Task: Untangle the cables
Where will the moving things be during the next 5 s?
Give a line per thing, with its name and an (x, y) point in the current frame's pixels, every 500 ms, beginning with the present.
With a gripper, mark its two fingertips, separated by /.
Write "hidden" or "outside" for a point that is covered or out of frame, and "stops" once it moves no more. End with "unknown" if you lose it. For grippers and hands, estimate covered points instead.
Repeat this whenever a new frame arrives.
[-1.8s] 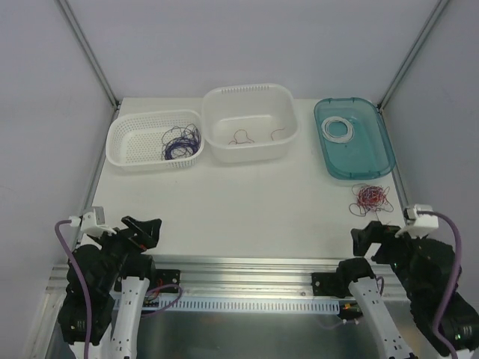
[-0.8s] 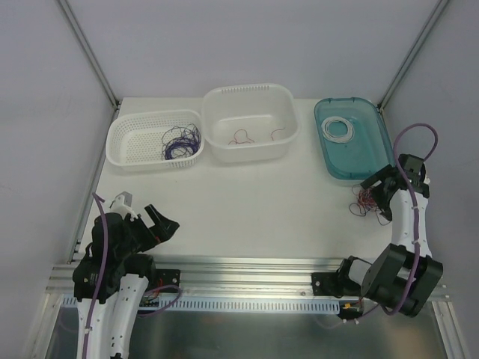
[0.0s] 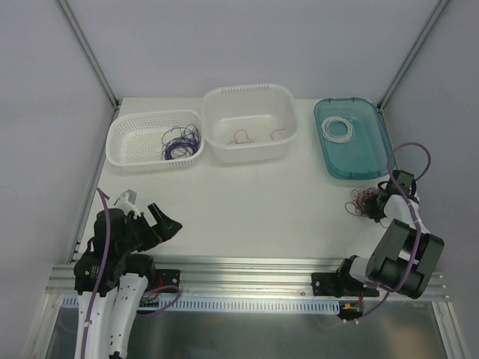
red cable bundle: (367, 200) (297, 206) (276, 217) (263, 227) (263, 227) (263, 227) (263, 224) (258, 214) (214, 194) (198, 201) (193, 208)
thin white cable: (367, 201) (297, 207) (276, 216) (264, 226) (264, 226) (264, 226) (267, 222) (271, 205) (277, 175) (295, 204) (307, 226)
thin white cable: (367, 201) (297, 207) (276, 217) (263, 227) (263, 227) (263, 227) (264, 224) (259, 214) (216, 194) (200, 201) (194, 208)
thin purple cable: (364, 202) (296, 208) (275, 218) (263, 227) (263, 227) (263, 227) (263, 224) (258, 215) (213, 196) (197, 205) (191, 214)
thin purple cable: (370, 208) (296, 219) (279, 223) (272, 227) (272, 227) (272, 227) (274, 226) (278, 222) (239, 212) (214, 216) (201, 220)
robot's left gripper: (160, 234)/(181, 224) (171, 235)/(190, 225) (181, 230)/(197, 220) (204, 229)/(223, 224) (242, 228)/(265, 230) (252, 231)/(272, 233) (255, 227)/(267, 227) (249, 218)/(250, 218) (192, 198)/(192, 197) (180, 204)/(180, 204) (189, 215)/(190, 215)
robot's right gripper: (364, 210)/(364, 210) (303, 212)/(303, 212) (273, 227)/(290, 225) (285, 220)/(297, 218) (274, 219)/(285, 214) (272, 219)/(275, 218) (277, 216)/(277, 216) (290, 196)/(290, 196) (324, 164)/(324, 164) (308, 199)/(310, 198) (302, 219)/(322, 216)

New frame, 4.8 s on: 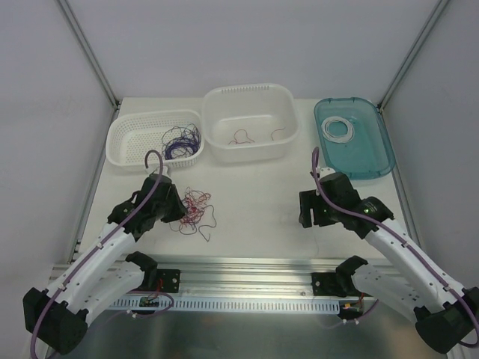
red cable bundle: (192, 207) (194, 208) (195, 209) (196, 210) (198, 211) (200, 213) (205, 218) (214, 224) (214, 224) (216, 223) (220, 220)
thin white cable: (307, 227) (306, 226) (311, 202) (341, 123) (351, 140) (353, 148) stops
thin white cable: (193, 208) (195, 209) (196, 209) (196, 210) (198, 211) (200, 213) (206, 217) (216, 222) (216, 222) (220, 220) (248, 203)
thin purple cable: (190, 214) (191, 215) (192, 216) (193, 216) (194, 218) (196, 220) (202, 224) (210, 228) (210, 228) (211, 227) (214, 225)
thin purple cable: (201, 220) (201, 220) (201, 221) (202, 221) (203, 221) (204, 223) (211, 227) (219, 233) stops
robot's left gripper: (186, 211)/(187, 211) (191, 219)/(192, 219) (192, 221)/(193, 221) (194, 222)/(195, 222) (196, 221)/(196, 221) (198, 220)/(199, 220) (204, 221)/(205, 221) (212, 228)/(213, 228) (214, 229)/(214, 229) (213, 229)/(214, 229) (204, 225)/(204, 225)
robot's right gripper: (301, 219)/(320, 216) (303, 219)/(318, 220) (316, 185)/(316, 185) (371, 96)/(371, 96) (380, 94)/(380, 94) (334, 132)/(353, 136) (242, 196)/(255, 191) (229, 205)/(241, 205) (228, 214)/(236, 216) (233, 217)/(233, 217) (277, 180)/(277, 180)

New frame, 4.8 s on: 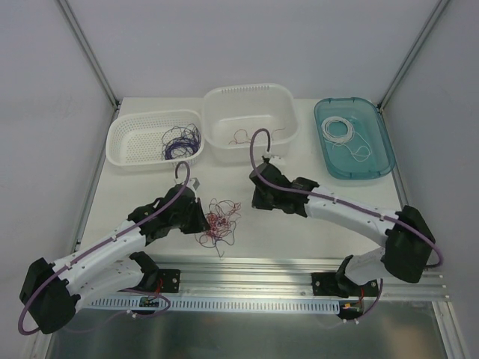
red cable bundle: (219, 221) (222, 217) (219, 216) (218, 216) (219, 217) (219, 218) (219, 218) (219, 219) (219, 219) (220, 216) (223, 208)
thin white cable: (228, 216) (288, 178) (352, 148) (362, 140) (354, 150) (351, 159) (351, 161) (351, 161) (351, 161) (351, 161) hidden
robot's left gripper: (209, 227)/(209, 227) (196, 222)/(197, 222) (193, 217)/(194, 217) (197, 219)/(197, 219) (199, 221)/(199, 221) (200, 223)/(200, 223) (201, 224)/(202, 224) (202, 223)/(203, 223) (202, 223)/(203, 223) (201, 221)/(202, 221) (193, 218)/(194, 217)
robot's right gripper: (254, 202)/(254, 202) (341, 137)/(341, 137) (380, 120)/(380, 120) (402, 94)/(402, 94) (385, 116)/(393, 119) (307, 146)/(328, 147) (234, 218)/(242, 208) (215, 221)/(217, 214) (218, 226)/(220, 219) (224, 225)/(224, 225) (260, 186)/(260, 186)

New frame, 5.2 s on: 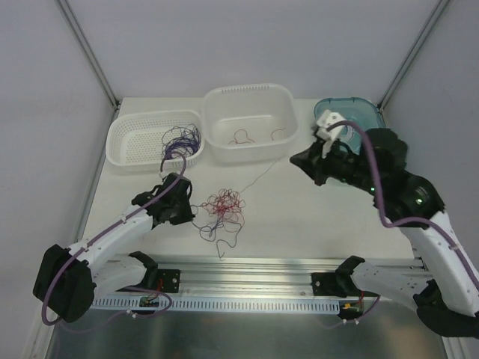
red cable bundle: (225, 206) (255, 195) (254, 206) (249, 212) (252, 211) (239, 193) (216, 181) (216, 202) (239, 210) (242, 208) (242, 207)
thin purple cable: (212, 216) (217, 203) (216, 206) (217, 215) (219, 215) (213, 206) (199, 200) (191, 213) (207, 216) (214, 214) (214, 214)
thin purple cable: (227, 228) (236, 219) (237, 224) (235, 227) (236, 227) (233, 221) (225, 216) (220, 222) (228, 228) (234, 232) (234, 232)
robot's left gripper: (191, 218)/(191, 218) (179, 212)/(179, 211) (177, 199)/(197, 194) (217, 206)/(235, 208) (238, 210)/(249, 209) (235, 202)/(236, 202) (188, 187)/(188, 187) (211, 201)/(211, 201) (233, 206)/(233, 206) (238, 206)/(238, 206) (238, 205)/(239, 205)
robot's right gripper: (290, 159)/(290, 159) (382, 106)/(382, 106) (294, 157)/(294, 157) (299, 197)/(299, 197) (300, 202)/(300, 202) (321, 199)/(321, 199) (353, 181)/(353, 181) (302, 197)/(318, 196) (262, 205)/(270, 202) (246, 203)/(253, 199) (243, 211)/(249, 205)

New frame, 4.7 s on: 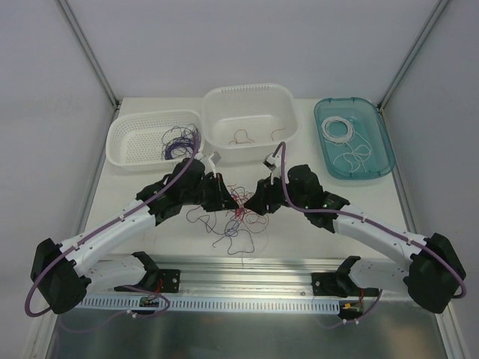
red cable bundle: (242, 207) (242, 206) (243, 204) (239, 199) (236, 197) (238, 199) (246, 201) (265, 202) (282, 204) (284, 205) (299, 210)
thin purple cable: (214, 214) (214, 214) (215, 214) (215, 214) (215, 212) (216, 212) (222, 212) (239, 211) (253, 210) (254, 210) (239, 188)
thin purple cable: (234, 232) (234, 232) (235, 232) (235, 231) (234, 230) (234, 230) (238, 230) (249, 229) (258, 228) (259, 228) (267, 228)
robot's left gripper: (238, 206)/(238, 205) (239, 206)/(239, 206) (239, 206)/(239, 206) (232, 199)/(233, 199) (228, 195)/(229, 195) (234, 198)/(235, 198) (237, 198)/(238, 198) (220, 205)/(231, 204) (218, 217)/(233, 220) (239, 215)/(243, 218) (204, 163)/(205, 163)
robot's right gripper: (244, 205)/(251, 200) (242, 212)/(248, 206) (246, 206)/(247, 204) (258, 205)/(258, 205) (264, 211)/(269, 206) (246, 196)/(253, 191) (239, 193)/(245, 190) (273, 184)/(273, 184) (287, 191)/(287, 191) (290, 193)/(290, 193) (309, 197)/(309, 197)

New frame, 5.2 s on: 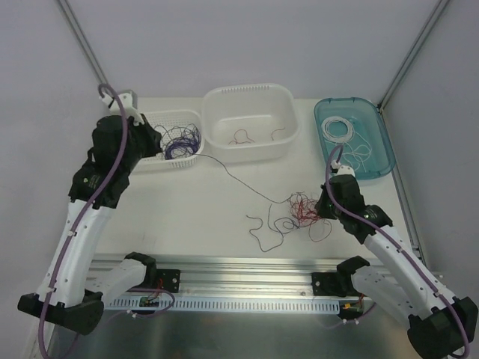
thin purple cable: (228, 174) (152, 112) (158, 105) (156, 103) (168, 142) hidden (171, 144) stops
thin purple cable: (272, 228) (274, 229) (274, 229) (274, 228) (274, 228) (274, 227) (274, 227) (276, 227) (273, 225) (250, 207) (225, 184)
robot's left gripper: (159, 134)/(160, 134) (122, 78)/(123, 78) (142, 62)/(143, 62) (147, 73)/(147, 72) (150, 118)/(172, 112) (200, 165)/(223, 163) (248, 222)/(265, 226) (250, 234)/(263, 236) (254, 231)/(255, 231) (180, 164)/(180, 164) (100, 103)/(101, 103)
robot's right gripper: (317, 206)/(317, 206) (320, 217)/(320, 217) (314, 214)/(314, 214) (310, 210)/(310, 210) (310, 210)/(310, 210) (310, 204)/(310, 204) (309, 203)/(309, 203) (311, 205)/(311, 205) (311, 207)/(311, 207) (319, 209)/(319, 209) (322, 213)/(322, 213)

